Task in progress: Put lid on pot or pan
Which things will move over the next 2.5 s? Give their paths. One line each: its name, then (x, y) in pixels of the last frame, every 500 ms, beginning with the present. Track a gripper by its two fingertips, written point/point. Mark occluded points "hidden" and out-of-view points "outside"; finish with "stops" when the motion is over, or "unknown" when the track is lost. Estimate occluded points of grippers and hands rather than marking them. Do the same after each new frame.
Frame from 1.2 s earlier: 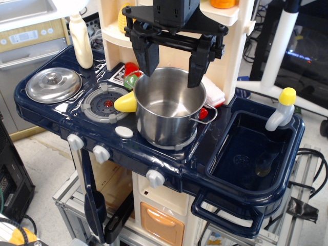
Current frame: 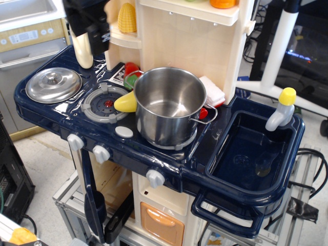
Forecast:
silver pot lid: (54, 85) (54, 85) (54, 85) (54, 87) (67, 54) (119, 50)
black gripper: (79, 36)/(100, 54) (59, 56)/(69, 73) (53, 72)/(60, 87) (53, 79)/(57, 86) (66, 47)/(73, 50) (112, 40)/(128, 44)

